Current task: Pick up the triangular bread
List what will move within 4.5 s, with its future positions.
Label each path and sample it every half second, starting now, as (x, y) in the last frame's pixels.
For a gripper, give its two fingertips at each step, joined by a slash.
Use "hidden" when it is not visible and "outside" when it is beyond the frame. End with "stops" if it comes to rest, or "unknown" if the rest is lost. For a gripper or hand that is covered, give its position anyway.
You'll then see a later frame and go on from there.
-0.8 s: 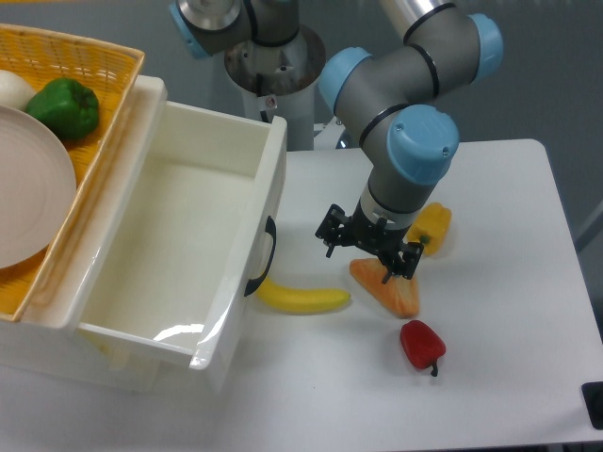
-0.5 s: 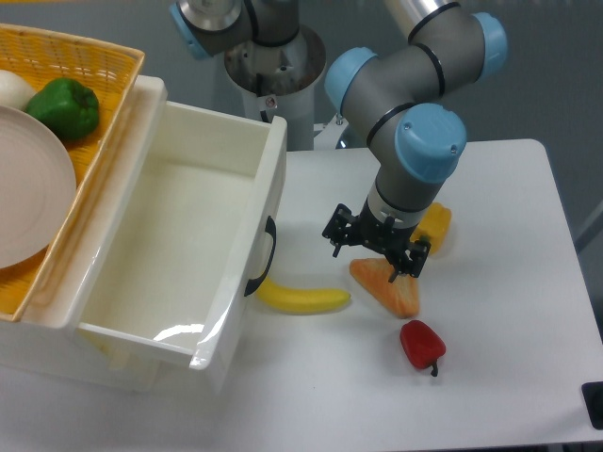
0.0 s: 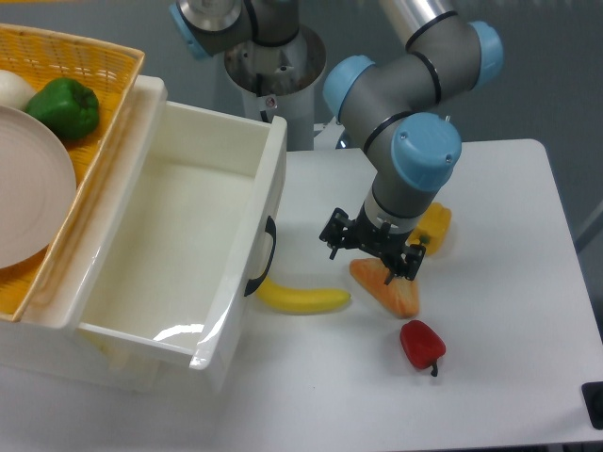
gripper: (379, 279)/(330, 256) (370, 287)/(323, 264) (386, 286)/(340, 265) (388, 280)/(344, 260) (402, 284)/(357, 265) (408, 283)/(363, 265) (404, 286)/(363, 270) (383, 280)/(380, 279) (389, 285)/(389, 285) (390, 283)/(390, 283)

